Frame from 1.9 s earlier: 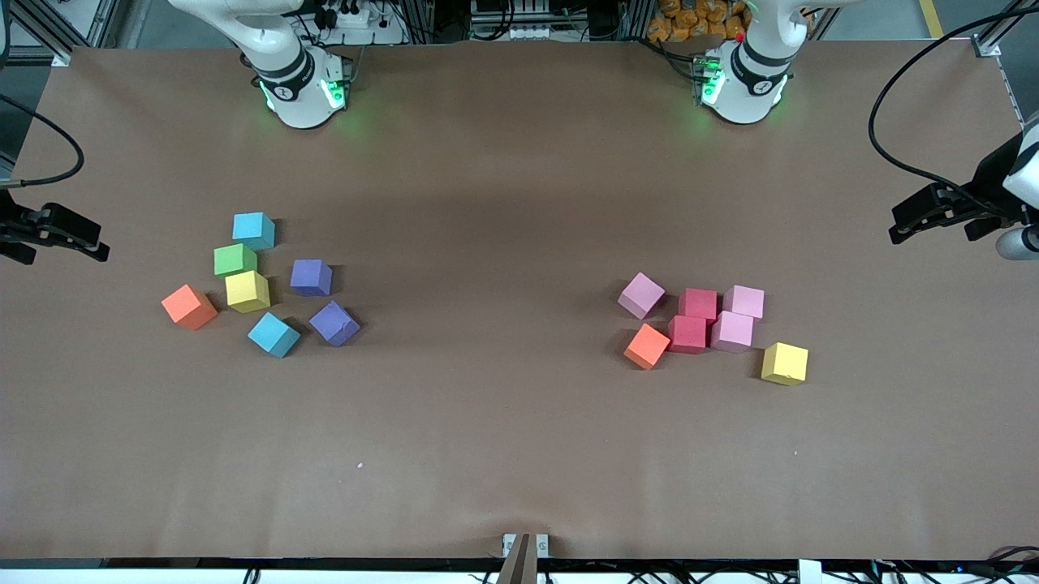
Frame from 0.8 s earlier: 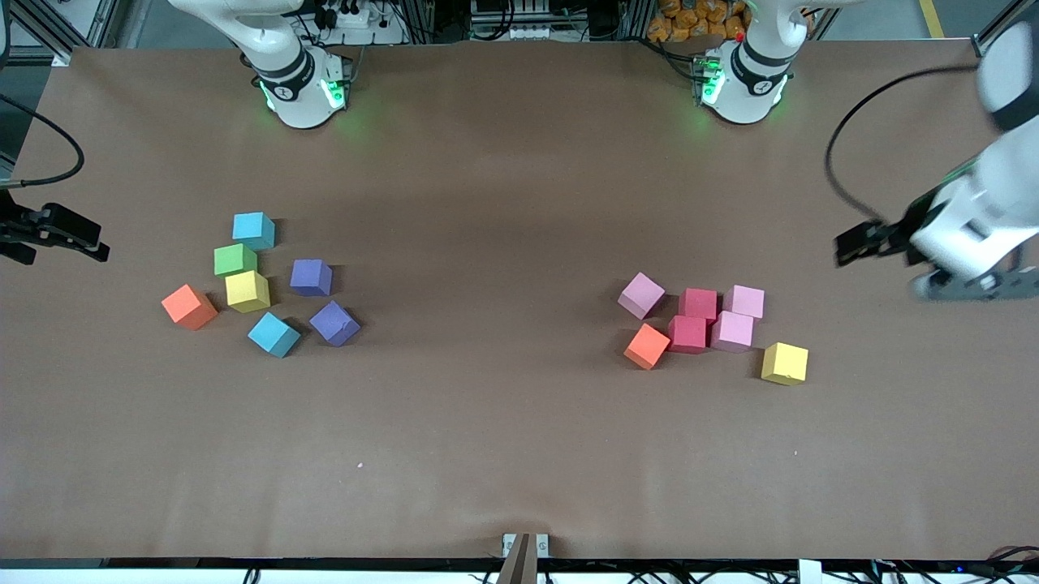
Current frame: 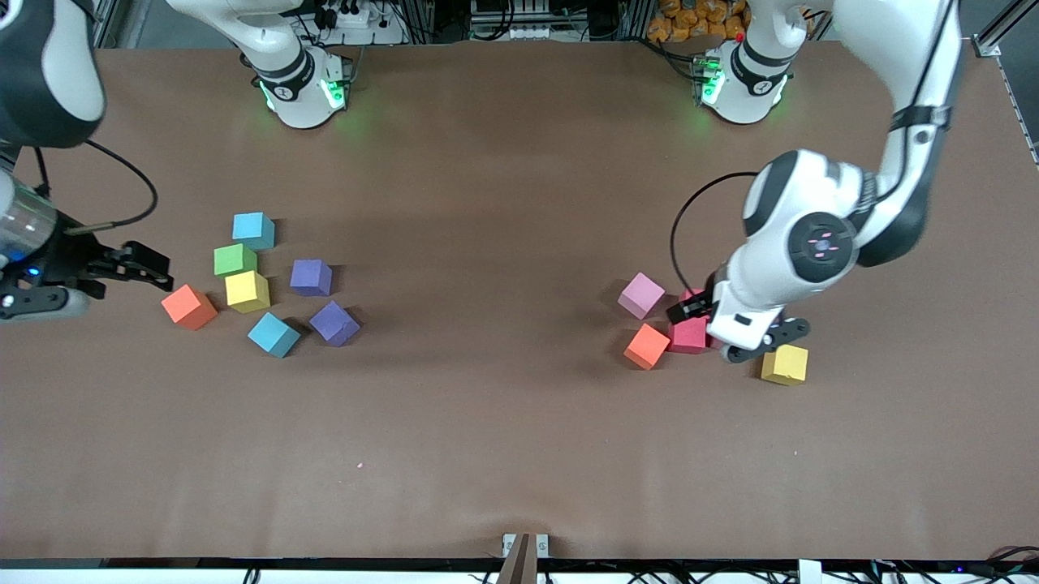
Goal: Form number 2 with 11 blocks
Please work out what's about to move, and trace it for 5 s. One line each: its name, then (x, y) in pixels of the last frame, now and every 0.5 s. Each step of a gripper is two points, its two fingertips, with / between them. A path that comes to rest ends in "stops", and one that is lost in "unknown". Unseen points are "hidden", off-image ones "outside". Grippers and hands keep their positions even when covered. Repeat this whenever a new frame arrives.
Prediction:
pink cube: (641, 295) (641, 295) (641, 295) (641, 295) (641, 295) (630, 286) (616, 275) (601, 262) (563, 233) (526, 203) (521, 201)
robot's left gripper: (679, 317)/(724, 298) (633, 313)/(667, 284) (636, 307)/(668, 279) (633, 306)/(665, 278) (631, 310)/(661, 283) (629, 310)/(657, 285) (628, 303)/(647, 288) (584, 268)/(607, 258) (538, 221)/(562, 218) (515, 202)/(538, 202) (510, 202)/(533, 201)
robot's right gripper: (107, 293)/(170, 287) (178, 310)/(232, 301) (241, 332)/(289, 314) (275, 338)/(318, 316) (305, 344)/(342, 315) (326, 341)/(359, 311) (321, 344)/(353, 313) (316, 345)/(348, 314) (312, 343)/(344, 312) stops

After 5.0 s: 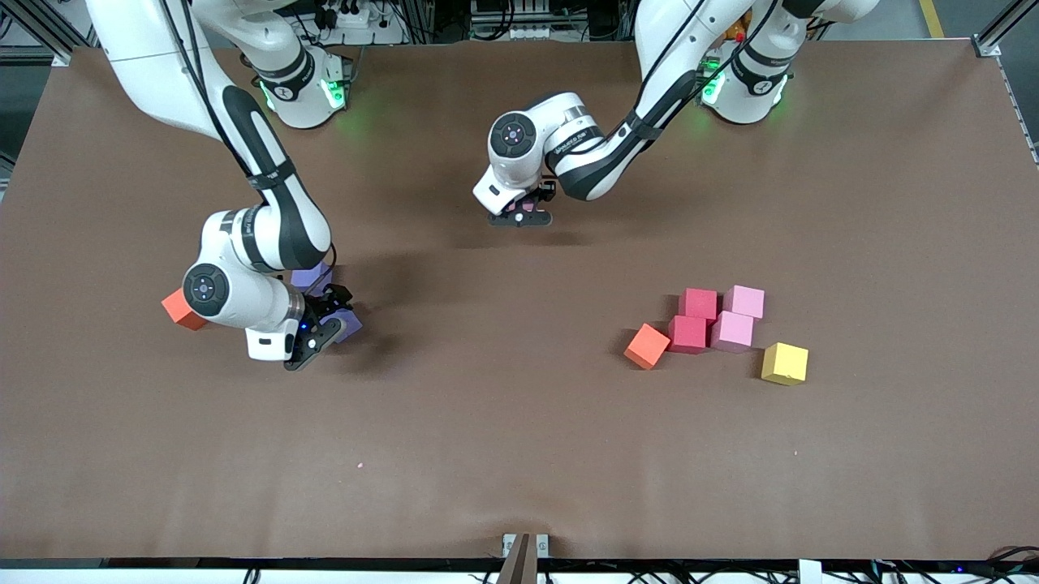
purple cube: (336, 323) (336, 323) (336, 323) (336, 323) hidden hidden hidden (487, 195) stops
robot's left gripper: (510, 201)/(533, 201) (508, 196)/(531, 196) (504, 198)/(537, 198) (502, 209)/(543, 207) (546, 266)/(590, 255) (603, 332)/(645, 313) (623, 374)/(663, 354) (634, 386)/(662, 352) (642, 379)/(665, 342) (636, 369)/(659, 333) (636, 365)/(659, 329)
robot's right gripper: (316, 336)/(347, 307) (327, 336)/(358, 307) (330, 338)/(361, 309) (331, 337)/(358, 311) (335, 334)/(355, 315) (383, 304)/(399, 280) (450, 260)/(453, 234) (487, 216)/(488, 192) (495, 208)/(495, 185) stops

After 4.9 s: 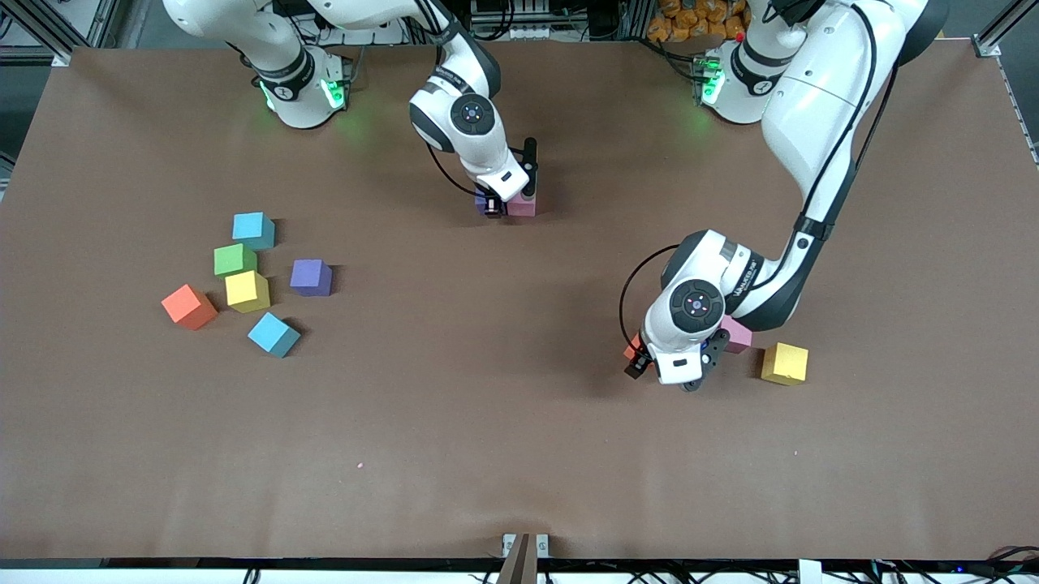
orange cube: (646, 346) (647, 346) (648, 345) (644, 337) (623, 318) (600, 297) (591, 282) (581, 269) (565, 255) (558, 232) (556, 207)
robot's left gripper: (636, 365)/(659, 330) (638, 363)/(660, 330) (641, 357)/(658, 336) (646, 353)/(662, 333) (619, 327)/(633, 305) (597, 305)/(607, 281) (588, 293)/(594, 269) (583, 287)/(586, 262) (567, 274)/(569, 250) (552, 238)/(553, 215) (558, 218)/(560, 195)
robot's right gripper: (497, 212)/(498, 189) (499, 212)/(500, 189) (498, 218)/(500, 183) (501, 217)/(502, 180) (490, 209)/(493, 171) (411, 257)/(424, 216) (328, 290)/(338, 248) (324, 281)/(329, 240) (311, 284)/(315, 243) (300, 291)/(305, 251) (304, 293)/(309, 254)

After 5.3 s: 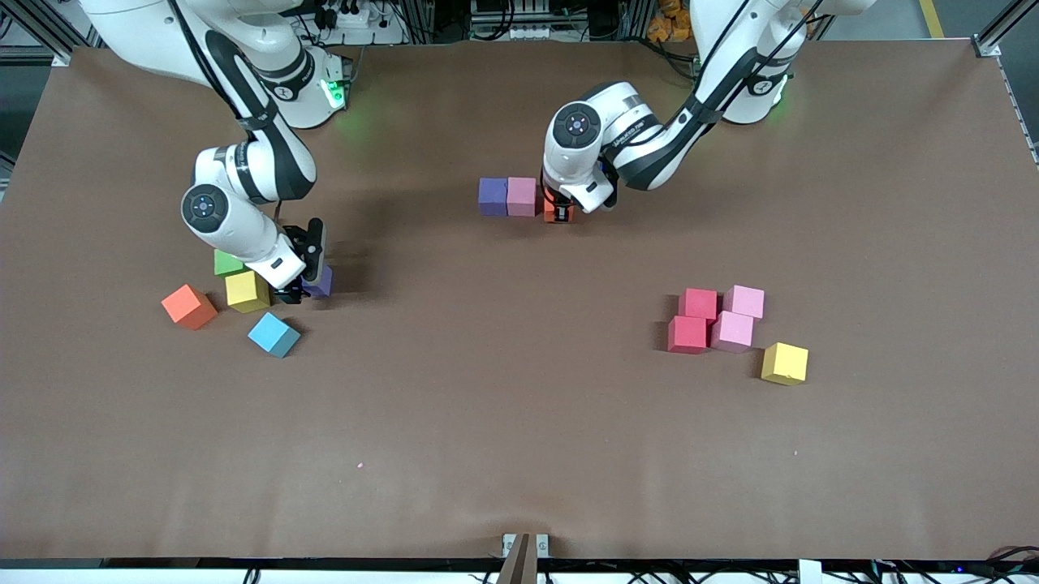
purple cube: (313, 277) (313, 277) (313, 278) (319, 283) (332, 282) (339, 279) (349, 276) (371, 271) (407, 267) (447, 263) (488, 259)
robot's left gripper: (559, 215)/(559, 192) (557, 213)/(557, 191) (556, 216)/(555, 194) (551, 216)/(550, 194) (549, 211)/(549, 189) (546, 211)/(546, 180) (545, 213)/(546, 176) (557, 225)/(560, 188) (605, 271)/(613, 232) (630, 310)/(651, 272) (642, 335)/(675, 307)
robot's right gripper: (305, 294)/(309, 255) (308, 295)/(312, 264) (310, 293)/(312, 270) (309, 297)/(315, 273) (324, 294)/(333, 270) (333, 290)/(342, 267) (340, 286)/(351, 264) (357, 280)/(370, 259) (384, 284)/(402, 264) (427, 279)/(449, 264) (476, 268)/(501, 257)

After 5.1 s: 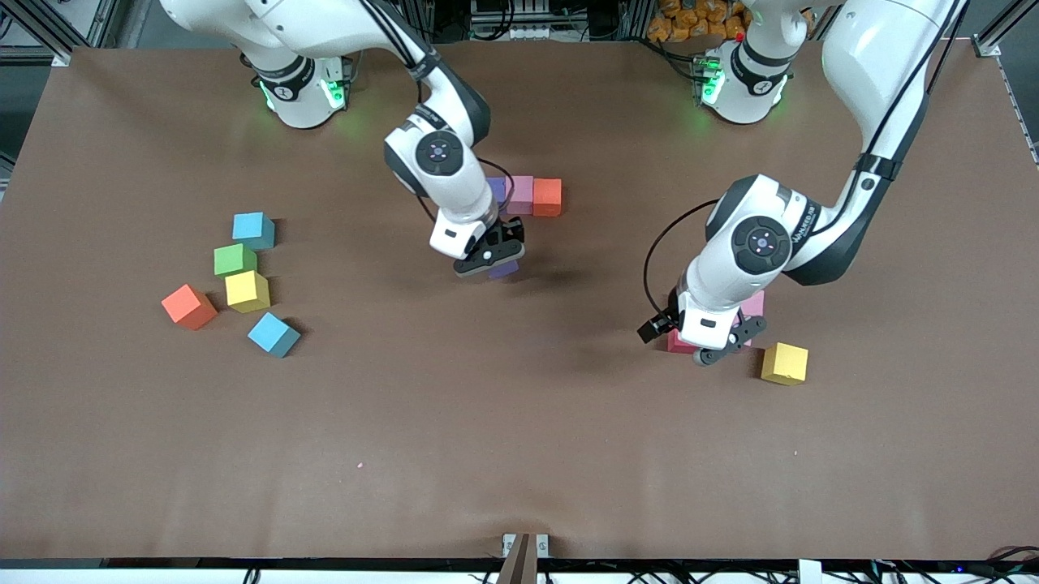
purple cube: (498, 258) (516, 247) (534, 237) (536, 235) (541, 231) stops
robot's left gripper: (648, 336)/(685, 312) (665, 334)/(710, 328) (672, 335)/(717, 335) (669, 338)/(713, 339) (672, 339)/(716, 339) (675, 341)/(719, 340) (675, 341)/(719, 340) (674, 340)/(718, 340) (675, 339)/(709, 339) (678, 346)/(705, 345) (666, 348)/(694, 346)
robot's right gripper: (485, 262)/(510, 253) (516, 249)/(541, 248) (526, 234)/(551, 234) (525, 235)/(550, 235) (528, 230)/(553, 231) (530, 228)/(554, 229) (532, 228)/(557, 229) (533, 227)/(557, 228) (530, 226)/(560, 227) (530, 226)/(570, 227) (488, 232)/(533, 234)

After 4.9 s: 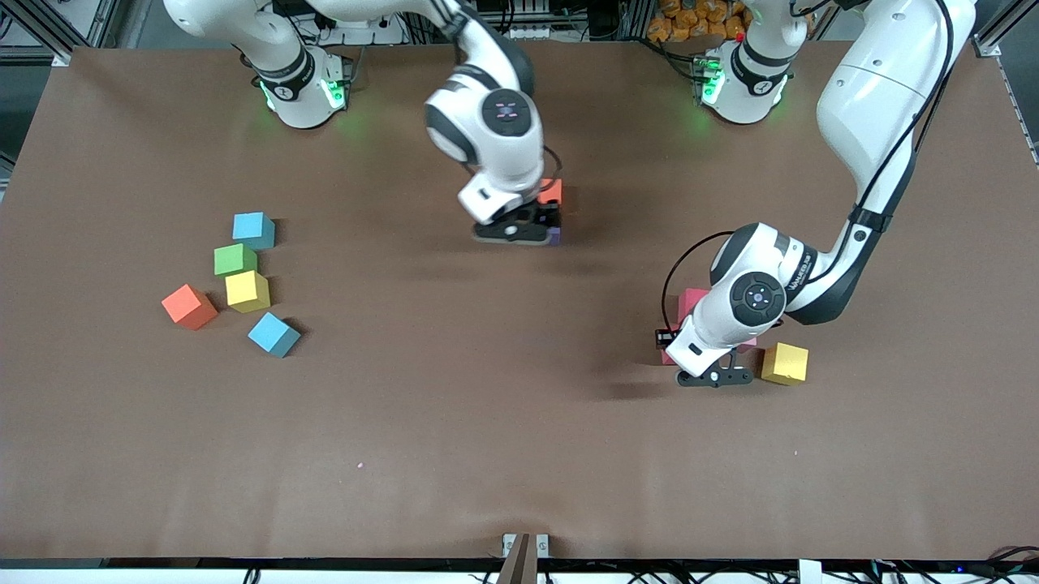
red cube: (682, 346) (669, 344) (654, 339) hidden (595, 306) (584, 295) (570, 280) (561, 269) (553, 261) stops
robot's left gripper: (667, 348)/(694, 346) (662, 348)/(690, 347) (625, 331)/(653, 332) (592, 315)/(620, 318) (576, 306)/(603, 305) (562, 292)/(589, 289) (550, 276)/(574, 275) (542, 264)/(566, 264) (534, 255)/(558, 256) stops
robot's right gripper: (500, 229)/(544, 231) (388, 273)/(434, 265) (300, 322)/(343, 299) (262, 344)/(299, 313) (245, 350)/(278, 317) (244, 353)/(272, 317) (255, 351)/(282, 316) (266, 357)/(292, 322) (268, 356)/(294, 322) (269, 353)/(291, 323) (270, 352)/(287, 330)

